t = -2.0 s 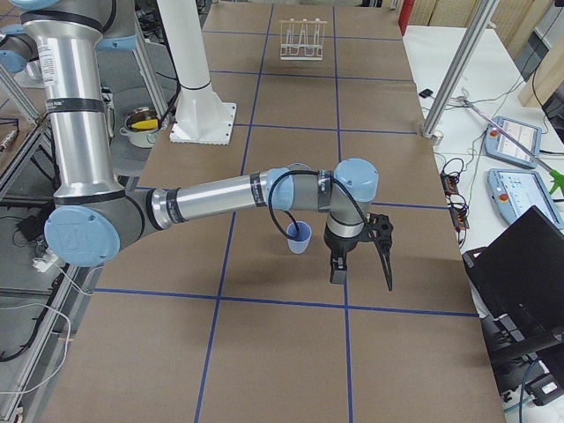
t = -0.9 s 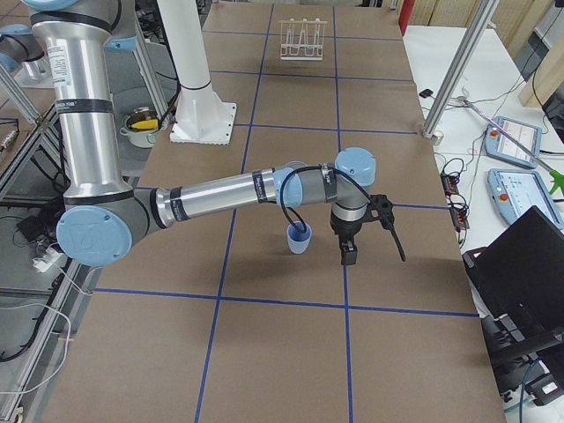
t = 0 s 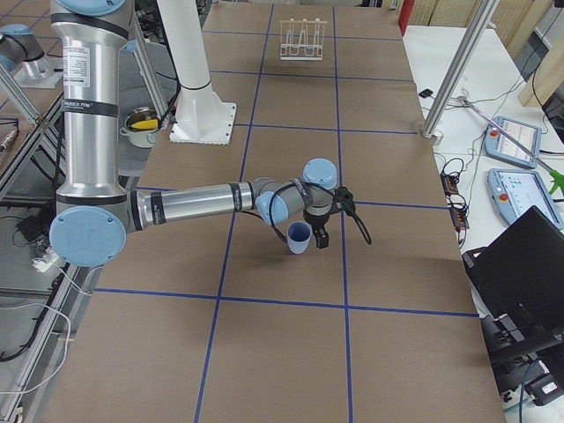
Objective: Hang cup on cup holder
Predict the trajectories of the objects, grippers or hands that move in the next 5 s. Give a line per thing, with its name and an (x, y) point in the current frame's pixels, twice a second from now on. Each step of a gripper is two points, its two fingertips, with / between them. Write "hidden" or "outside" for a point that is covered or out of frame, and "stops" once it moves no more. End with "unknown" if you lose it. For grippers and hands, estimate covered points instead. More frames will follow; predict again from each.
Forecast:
light blue cup: (299, 238) (299, 238) hidden hidden hidden hidden hidden hidden hidden hidden (307, 26)
robot's left gripper: outside outside outside outside outside outside outside outside (340, 15)/(341, 5) (324, 22)/(326, 6) (304, 29)/(306, 6)
robot's right gripper: (310, 221)/(319, 245) (302, 230)/(310, 251) (302, 240)/(304, 244) (308, 227)/(308, 228) (334, 187)/(334, 189) (354, 155)/(354, 157) (362, 131)/(362, 132) (353, 99)/(353, 100) (342, 73)/(342, 75) (327, 57)/(328, 58) (310, 40)/(310, 41)

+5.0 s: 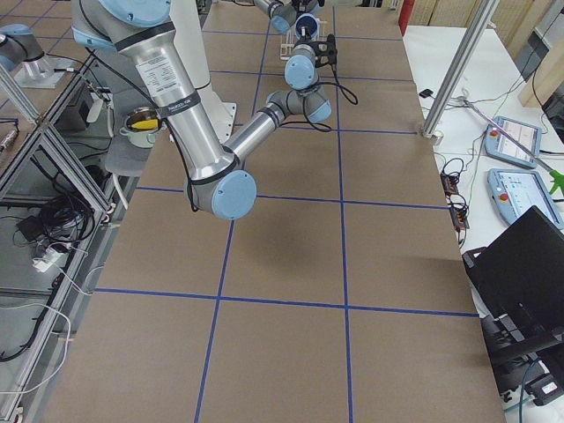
light blue cup: (307, 26) (300, 22) (295, 18) (295, 18) (296, 18) (298, 20) (301, 22) (303, 25) (306, 28) (309, 30) (308, 24)
robot's left gripper: (302, 29)/(305, 6) (295, 30)/(298, 5) (295, 28)/(298, 4) (293, 28)/(296, 5) (292, 25)/(296, 6) (294, 25)/(297, 5) (295, 26)/(298, 6) (299, 32)/(303, 13) (304, 34)/(306, 19) (305, 30)/(305, 23) (311, 12)/(311, 12)
robot's right gripper: (308, 39)/(309, 40) (297, 33)/(297, 34) (296, 32)/(296, 34) (296, 32)/(297, 33) (296, 31)/(297, 34) (297, 24)/(300, 45) (311, 38)/(311, 65) (339, 80)/(337, 109) (350, 129)/(349, 159) (356, 169)/(355, 198) (363, 206)/(365, 235)

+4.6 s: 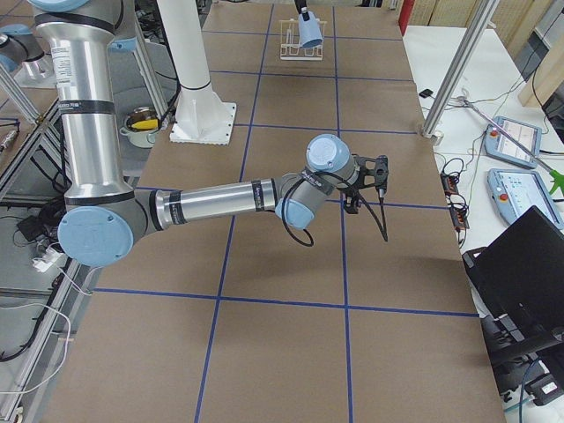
light blue cup: (309, 31) (308, 23) (307, 14) (307, 7) (313, 8) (320, 9) (326, 11) (327, 14) (327, 17) (325, 18) (323, 22)
robot's left gripper: (307, 28)/(306, 22) (311, 8)/(310, 9) (308, 0)/(305, 6) outside/(304, 5) (320, 2)/(318, 9) outside/(320, 6) (328, 4)/(325, 11) (330, 8)/(327, 15) (327, 9)/(324, 16) (325, 11)/(323, 17) (321, 14)/(320, 20)
robot's right gripper: (359, 175)/(358, 204) (361, 214)/(365, 243) (345, 236)/(357, 264) (339, 237)/(352, 265) (339, 238)/(351, 265) stops

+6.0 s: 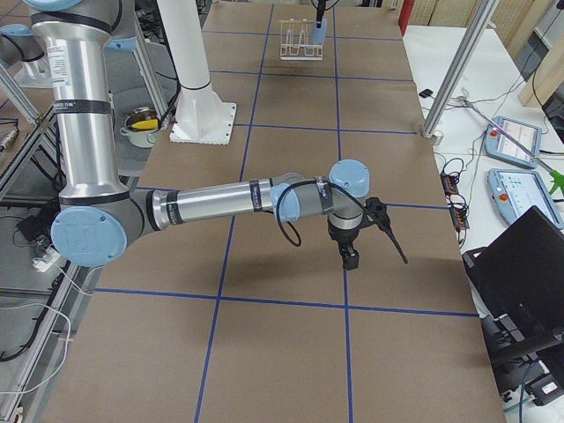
light blue cup: (318, 31) (317, 37) (315, 43) stops
robot's left gripper: (319, 23)/(317, 29) (322, 27)/(319, 34) (324, 25)/(321, 35) (336, 14)/(332, 23) outside/(342, 1) outside outside stops

